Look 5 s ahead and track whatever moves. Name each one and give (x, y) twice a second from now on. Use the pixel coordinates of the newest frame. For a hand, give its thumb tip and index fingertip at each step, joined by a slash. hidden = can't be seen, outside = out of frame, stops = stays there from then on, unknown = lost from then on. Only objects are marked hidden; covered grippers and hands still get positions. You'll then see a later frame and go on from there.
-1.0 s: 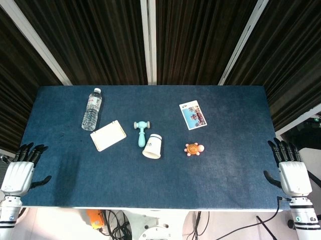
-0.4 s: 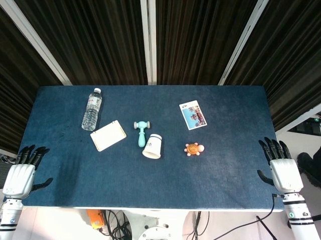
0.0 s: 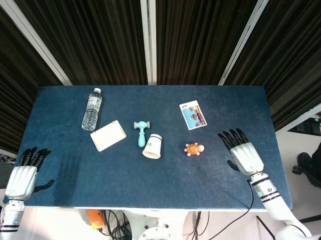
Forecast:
orange toy turtle: (194, 149) (194, 149) (194, 149) (194, 150) (194, 149) (197, 151) (199, 153) stops
right robot hand: (228, 161)/(218, 134) (199, 155)/(189, 135) (194, 155)/(184, 139) (193, 155)/(187, 142) (192, 152)/(187, 141) (195, 156)/(189, 142) (196, 157)/(191, 144) (196, 157)/(191, 145) (196, 158)/(190, 145) (195, 157)/(190, 145) (198, 159)/(191, 142)

